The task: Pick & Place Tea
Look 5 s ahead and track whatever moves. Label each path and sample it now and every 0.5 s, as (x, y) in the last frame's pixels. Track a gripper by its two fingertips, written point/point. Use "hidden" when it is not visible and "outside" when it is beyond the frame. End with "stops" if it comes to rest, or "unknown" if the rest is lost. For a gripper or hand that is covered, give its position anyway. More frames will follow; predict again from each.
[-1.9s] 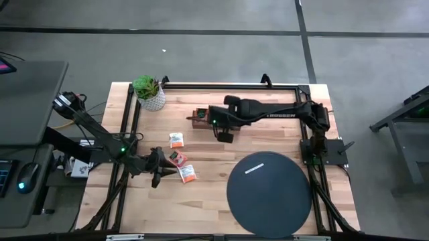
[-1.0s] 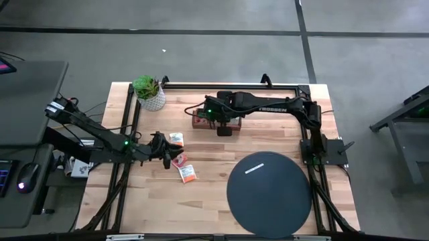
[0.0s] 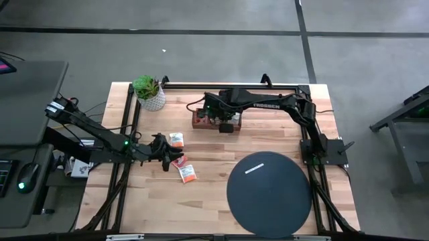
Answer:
robot's left gripper: (182, 151)/(184, 154) (182, 151)/(184, 154) (182, 151)/(184, 154) (182, 151)/(184, 154) (179, 158)/(180, 161) (176, 162)/(177, 165) (174, 163)/(175, 166) (174, 162)/(176, 166) (176, 163)/(177, 167) (177, 165)/(178, 169) (180, 168)/(181, 171)
robot's right gripper: (222, 115)/(222, 115) (220, 115)/(220, 115) (221, 117)/(221, 116) (221, 117)/(221, 114) (216, 130)/(216, 123) (195, 152)/(195, 144) (192, 164)/(192, 157) (191, 170)/(191, 170) (189, 180)/(189, 180) (193, 177)/(193, 177) (199, 182)/(199, 182)

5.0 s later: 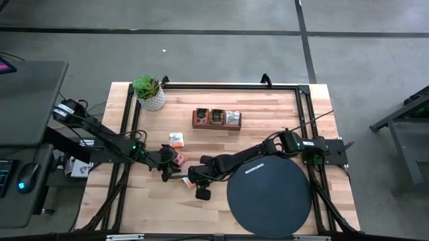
robot's left gripper: (180, 168)/(181, 171) (180, 173)/(182, 175) (180, 175)/(182, 176) (181, 175)/(183, 175) (180, 175)/(183, 176) (179, 177)/(182, 178) (180, 176)/(183, 177) (180, 177)/(183, 177) (183, 175)/(183, 175) (184, 174)/(184, 174) (186, 169)/(186, 169)
robot's right gripper: (199, 182)/(199, 182) (200, 182)/(200, 182) (199, 183)/(199, 183) (199, 183)/(199, 183) (198, 182)/(198, 182) (196, 180)/(196, 180) (196, 179)/(196, 179) (195, 177)/(195, 177) (195, 177)/(195, 177) (191, 173)/(191, 173) (191, 166)/(192, 165)

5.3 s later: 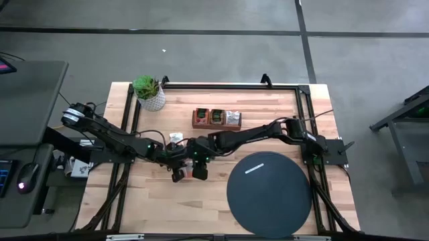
white and orange tea packet: (188, 169) hidden (193, 150) hidden hidden hidden hidden hidden (211, 124) (220, 116) (228, 117)
robot's left gripper: (187, 166)/(187, 166) (187, 156)/(187, 156) (188, 149)/(188, 149) (187, 146)/(187, 146) (187, 145)/(187, 145) (187, 145)/(187, 145) (187, 144)/(188, 146) (184, 139)/(188, 148) (177, 136)/(181, 145) stops
robot's right gripper: (192, 166)/(193, 160) (197, 156)/(198, 148) (197, 151)/(197, 143) (195, 155)/(195, 147) (192, 154)/(192, 147) (192, 148)/(192, 147) (193, 145)/(193, 145) (204, 144)/(204, 144) (212, 133)/(212, 133) (221, 114)/(221, 114) (230, 116)/(230, 116)

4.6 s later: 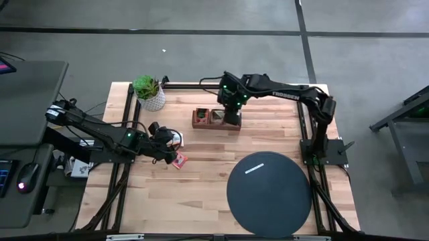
white and orange tea packet: (223, 114) (230, 118) stops
robot's left gripper: (174, 135)/(179, 143) (174, 135)/(180, 143) (174, 135)/(180, 143) (174, 135)/(180, 143) (174, 135)/(180, 143) (174, 135)/(180, 143) (169, 135)/(175, 142) (168, 141)/(174, 147) (167, 142)/(171, 145) (170, 137)/(171, 137) (176, 140)/(176, 140)
robot's right gripper: (223, 113)/(223, 113) (232, 118)/(232, 118) (235, 114)/(235, 114) (234, 113)/(234, 113) (233, 118)/(233, 118) (235, 117)/(235, 116) (230, 119)/(231, 114) (214, 129)/(215, 124) (209, 138)/(209, 138) (210, 144)/(210, 144) (220, 145)/(220, 145)

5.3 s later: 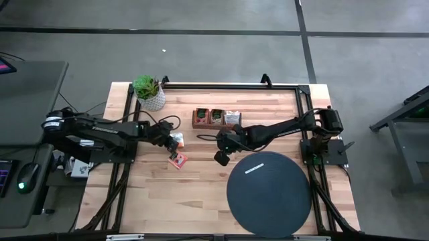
white and orange tea packet: (177, 141) (185, 152) (191, 159) (192, 161) (194, 162) (198, 162) (201, 162) (205, 161) (208, 160) (210, 159) (212, 160)
pink tea packet: (178, 159) (178, 164) stops
robot's left gripper: (176, 142)/(176, 142) (183, 156)/(183, 156) (195, 154)/(195, 154) (190, 153)/(190, 153) (190, 163)/(190, 163) (190, 164)/(190, 164) (193, 163)/(193, 163) (198, 164)/(198, 164) (204, 161)/(204, 161) stops
robot's right gripper: (220, 146)/(220, 146) (220, 153)/(220, 153) (218, 154)/(218, 154) (225, 147)/(225, 147) (227, 145)/(227, 145) (234, 153)/(234, 153) (221, 161)/(221, 161) (219, 158)/(220, 158) (217, 159)/(222, 158) (214, 156)/(218, 155) (216, 159)/(220, 159)

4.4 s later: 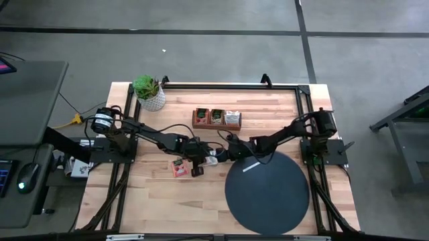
white and orange tea packet: (210, 159) (212, 160) (213, 161) (214, 162) (214, 161) (220, 147) (230, 121) (230, 111) hidden hidden hidden
robot's left gripper: (205, 161)/(205, 161) (208, 161)/(208, 161) (208, 165)/(208, 165) (208, 165)/(208, 165) (200, 146)/(201, 152) (194, 136)/(197, 142) (191, 141)/(193, 146) stops
robot's right gripper: (214, 156)/(219, 156) (215, 158)/(219, 158) (217, 160)/(221, 160) (219, 160)/(219, 160) (219, 161)/(219, 161) (219, 146)/(219, 146) (235, 119)/(235, 119) (236, 106)/(236, 106) (232, 112)/(232, 112) (232, 116)/(232, 116) (236, 116)/(236, 116)

